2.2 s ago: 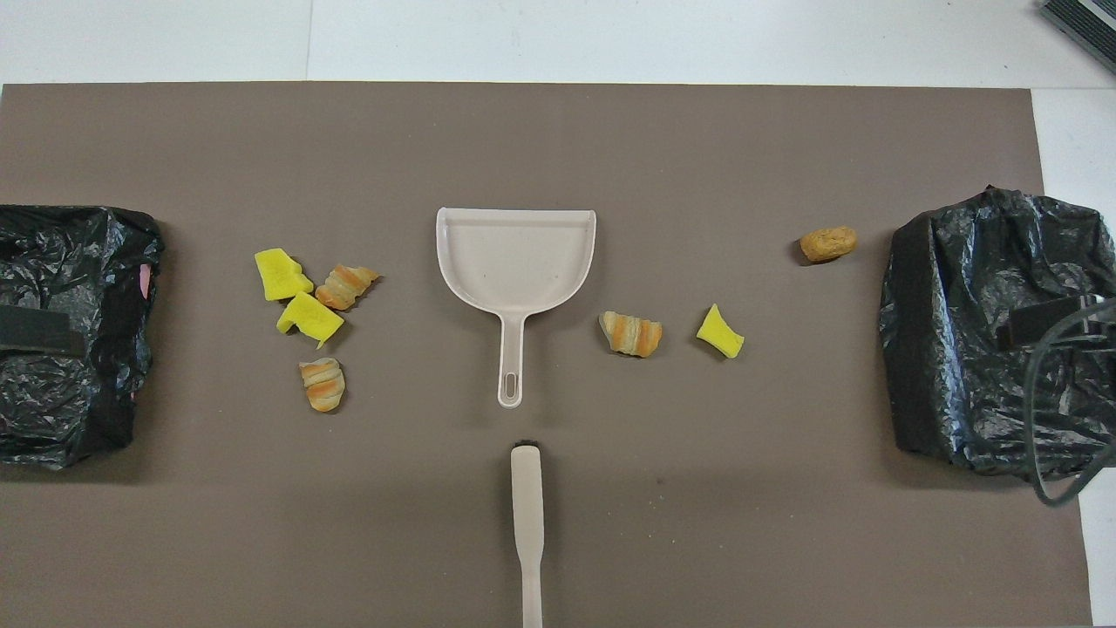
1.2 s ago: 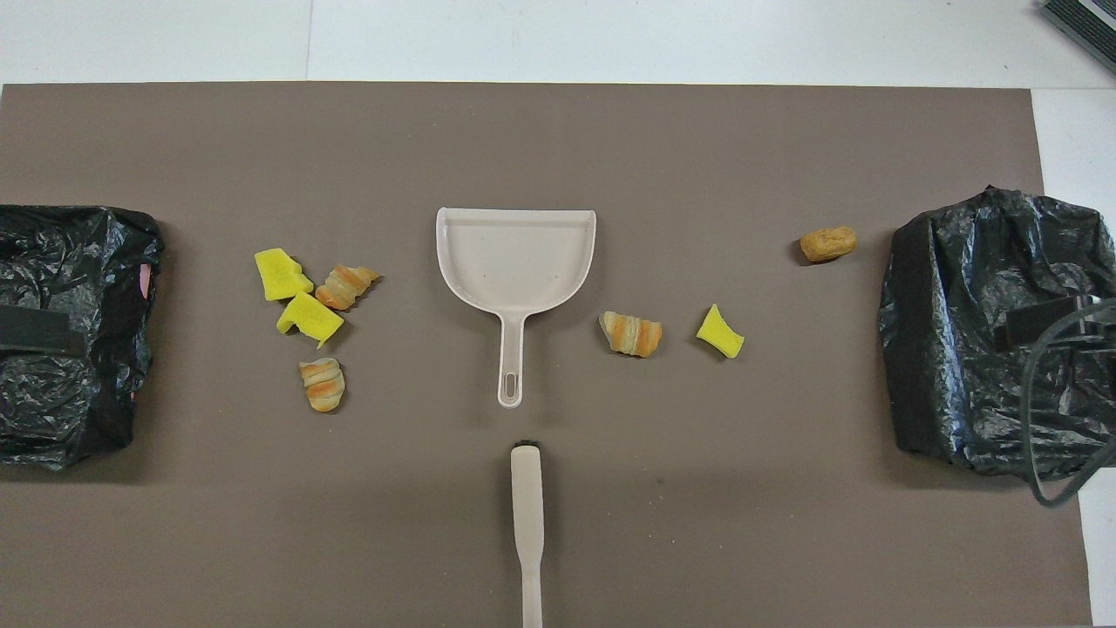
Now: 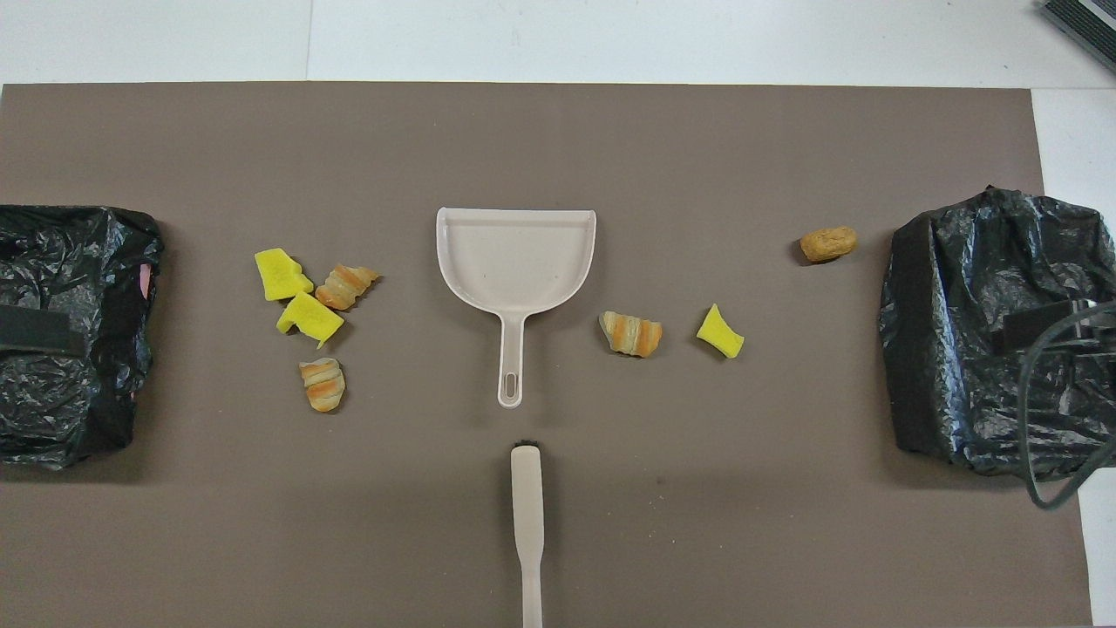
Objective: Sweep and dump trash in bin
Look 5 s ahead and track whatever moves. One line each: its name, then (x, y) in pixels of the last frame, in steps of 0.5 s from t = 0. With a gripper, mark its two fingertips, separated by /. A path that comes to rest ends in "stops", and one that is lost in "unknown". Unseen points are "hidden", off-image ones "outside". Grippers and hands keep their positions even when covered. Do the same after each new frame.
robot's left gripper: (69, 345)/outside (69, 345)/outside (69, 345)/outside (69, 345)/outside (69, 345)/outside (69, 345)/outside (69, 345)/outside (69, 345)/outside (71, 347)/outside (56, 348)/outside (132, 370)/(28, 384)
robot's right gripper: (1105, 347)/(1001, 344) (1105, 351)/(1002, 348) (1092, 355)/(989, 354) (999, 332)/(902, 338) (833, 301)/(750, 303) (698, 297)/(624, 291) (591, 316)/(522, 304) (545, 320)/(479, 315) (543, 335)/(483, 331) (541, 349)/(487, 346) (524, 349)/(503, 348)

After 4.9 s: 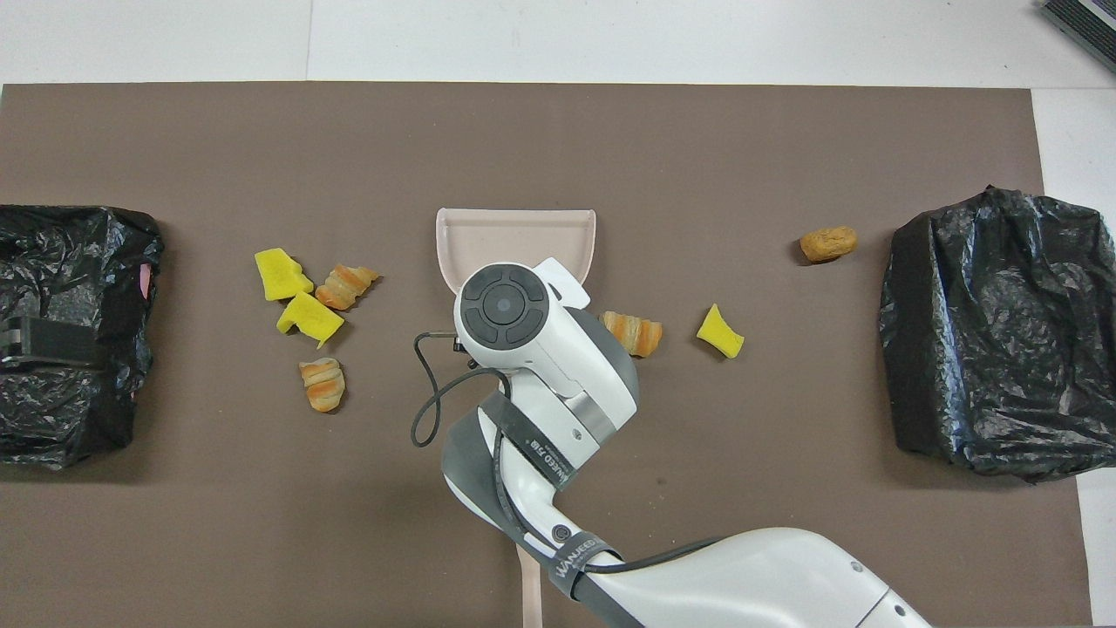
beige dustpan: (516, 279) (537, 260) (610, 244) (657, 267) (663, 291) (669, 319) (672, 336) (655, 335) (622, 341) (593, 354) (585, 356)
beige hand brush: (528, 537) (528, 537) (528, 537) (528, 537) (528, 537) (528, 537) (461, 512) (334, 449) (222, 388) (204, 355) (226, 343)
robot's left gripper: (97, 360)/outside (247, 420)/(156, 420) (385, 518)/(305, 500) (521, 566)/(448, 557) (553, 571)/(486, 562) (541, 587)/(501, 580) (497, 575)/(478, 573) (337, 474)/(315, 477) (178, 401)/(158, 405) (227, 374)/(209, 375) (341, 386)/(323, 389)
robot's right gripper: (524, 350)/(502, 349) (555, 334)/(532, 332) (678, 315)/(656, 324) (744, 307)/(728, 324) (763, 308)/(756, 330) (773, 324)/(770, 347) (774, 327)/(772, 350) (754, 320)/(752, 343) (691, 330)/(691, 353) (668, 336)/(667, 359) (667, 336)/(667, 358)

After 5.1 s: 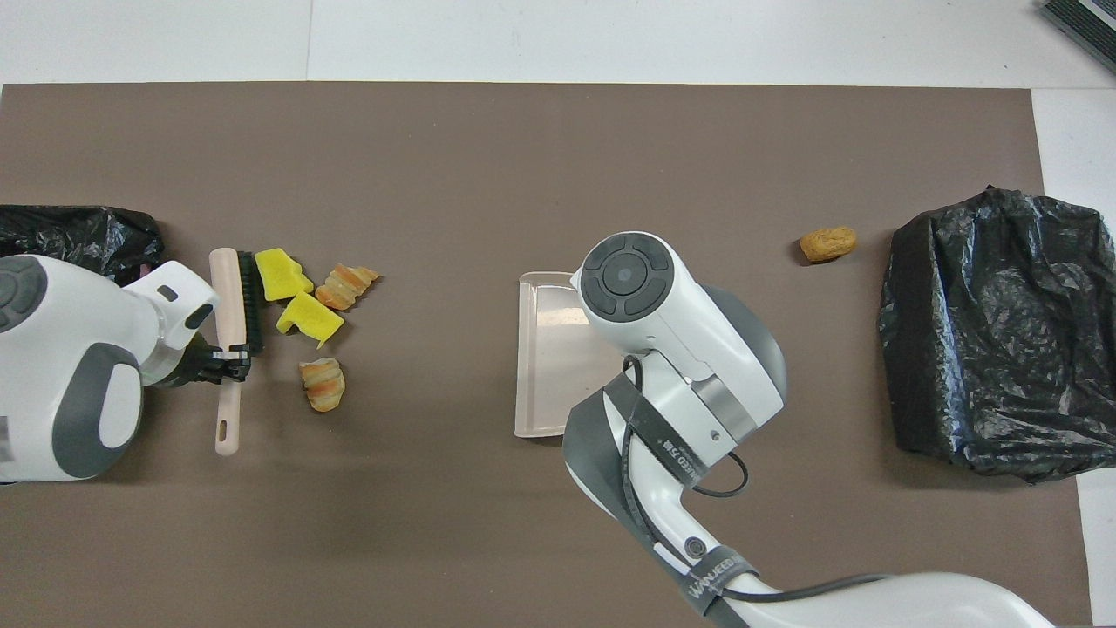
beige hand brush: (232, 342) (426, 401) (434, 410) (316, 449) (372, 428) (431, 417) (405, 388) (339, 340) (335, 333) (407, 362) (499, 420)
yellow sponge chunk: (281, 274) (454, 322) (467, 335) (467, 335) (467, 335) (471, 328) (474, 325) (474, 324) (474, 324) (474, 324) (561, 342)
notched yellow sponge piece: (310, 318) (475, 373) (495, 387) (499, 391) (499, 391) (499, 391) (499, 391) (500, 392) (504, 394) (509, 398) (586, 383)
striped croissant piece: (347, 286) (439, 274) (439, 274) (439, 274) (439, 274) (439, 274) (439, 274) (439, 274) (439, 274) (454, 264) (474, 272)
striped croissant piece: (323, 384) hidden hidden (331, 387) (377, 375) (441, 360) (443, 363) (443, 363) (443, 363) (443, 363) (546, 407)
robot's left gripper: (357, 391)/(339, 394) (436, 425)/(418, 428) (383, 425)/(364, 432) (327, 470)/(310, 479) (392, 451)/(376, 459) (462, 428)/(446, 436) (379, 398)/(363, 401) (339, 372)/(323, 372) (373, 375)/(357, 373) (447, 413)/(431, 410) (521, 459)/(504, 457)

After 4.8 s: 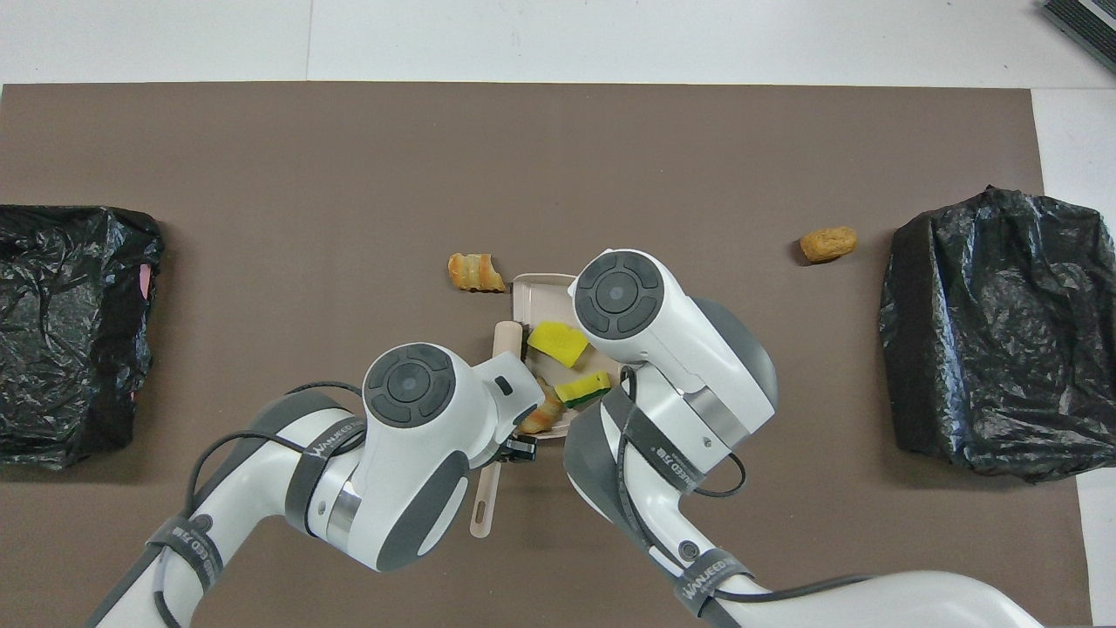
beige dustpan: (582, 356) (581, 356) (581, 356) (587, 353) (587, 348) (571, 339) (578, 328) (649, 311) (759, 293) (830, 295) (953, 300)
beige hand brush: (499, 422) (499, 417) (395, 322) (421, 326) (455, 353) (464, 393) (416, 412) (408, 482) (484, 509) (515, 515) (528, 516)
yellow sponge chunk: (558, 344) (567, 340) (567, 340) (574, 335) (577, 334) (572, 336) (585, 320) (653, 302) (760, 282) (831, 281) (950, 286)
notched yellow sponge piece: (582, 387) (591, 377) (591, 377) (597, 374) (594, 372) (577, 369) (592, 358) (666, 341) (778, 321) (850, 319) (973, 325)
striped croissant piece: (474, 272) (474, 272) (474, 272) (489, 276) (516, 292) (543, 318) (541, 307) (602, 293) (704, 277) (773, 277) (889, 283)
striped croissant piece: (542, 408) (553, 405) (553, 405) (557, 398) (552, 393) (532, 386) (546, 375) (618, 365) (728, 353) (801, 354) (920, 361)
robot's left gripper: (500, 450)/(483, 447) (504, 448)/(485, 447) (392, 355)/(375, 352) (409, 347)/(393, 343) (462, 386)/(446, 380) (471, 429)/(455, 422) (393, 424)/(374, 419) (414, 524)/(391, 523) (516, 549)/(497, 551) (543, 544)/(525, 547) (551, 549)/(524, 554)
robot's right gripper: (667, 337)/(667, 359) (665, 337)/(665, 360) (665, 338)/(665, 360) (678, 336)/(676, 359) (674, 340)/(671, 362) (649, 339)/(645, 360) (666, 318)/(664, 339) (756, 285)/(759, 309) (905, 255)/(911, 280) (1064, 252)/(1072, 278) outside

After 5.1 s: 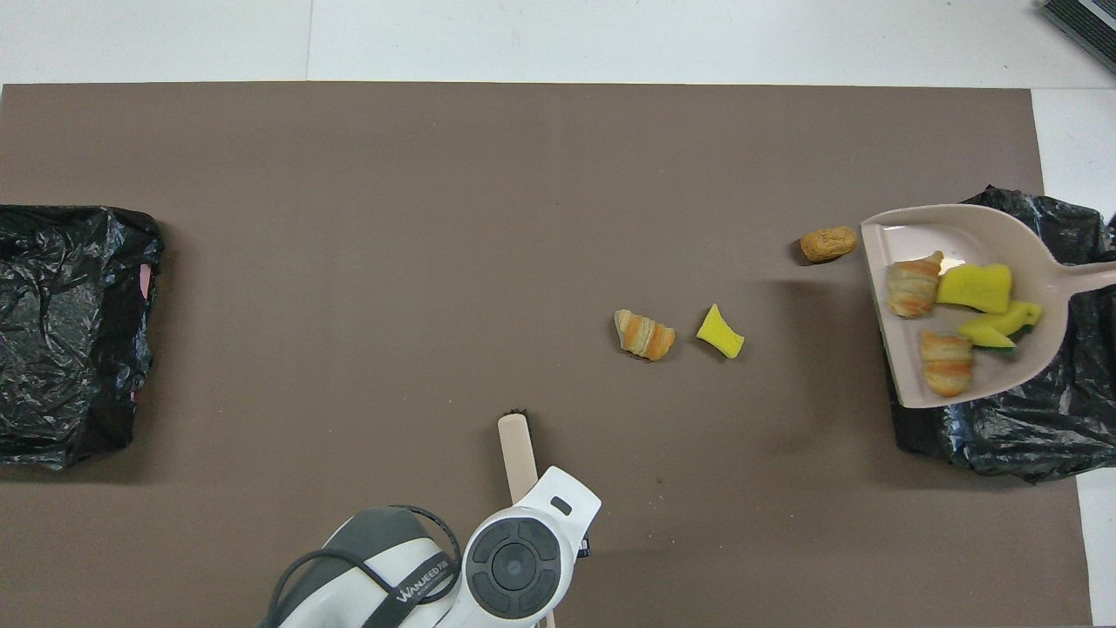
beige dustpan: (978, 302) (1105, 345) (1112, 347) (1114, 330) (1114, 326) (1114, 331) (1113, 331) (1082, 340) (1024, 330) (921, 291) (808, 246)
yellow sponge chunk: (975, 288) (1094, 333) (1086, 333) (1091, 314) (1095, 314) (1105, 317) (1034, 316) hidden hidden hidden hidden
notched yellow sponge piece: (999, 326) (1114, 378) (1109, 380) (1107, 365) (1061, 383) (1050, 396) (1050, 398) hidden hidden hidden hidden
striped croissant piece: (914, 284) (1037, 333) (962, 319) (961, 319) (961, 319) (961, 319) (961, 319) (961, 319) hidden hidden hidden
striped croissant piece: (945, 363) (1070, 404) (1059, 406) (983, 405) (978, 406) (978, 406) (978, 406) (978, 406) (978, 406) hidden hidden
robot's left gripper: (556, 548)/(519, 554) (550, 483)/(485, 504) (460, 387)/(398, 421) (342, 399)/(270, 425) (223, 384)/(144, 404) (171, 376)/(79, 395) (113, 371)/(6, 392) (96, 370)/outside (90, 353)/outside stops
robot's right gripper: outside outside outside outside outside outside outside outside outside (1003, 325)/(985, 346) (852, 339)/(826, 348)

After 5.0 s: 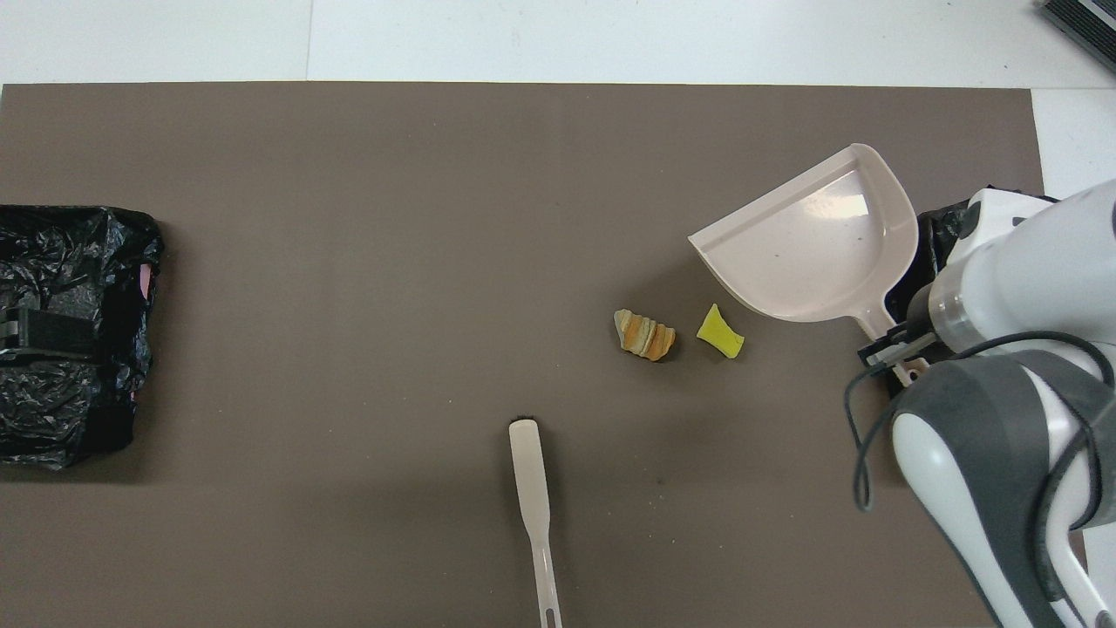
beige dustpan: (823, 246) (665, 244) (562, 255) (536, 249) (542, 236) stops
robot's right gripper: (868, 339)/(842, 348) (691, 339)/(667, 343) (581, 335)/(558, 337) (551, 319)/(530, 319) (558, 305)/(536, 304) (569, 308)/(523, 307) (577, 312)/(510, 313) (600, 379)/(527, 384) (591, 493)/(517, 496) (589, 545)/(519, 549) (582, 566)/(515, 570)

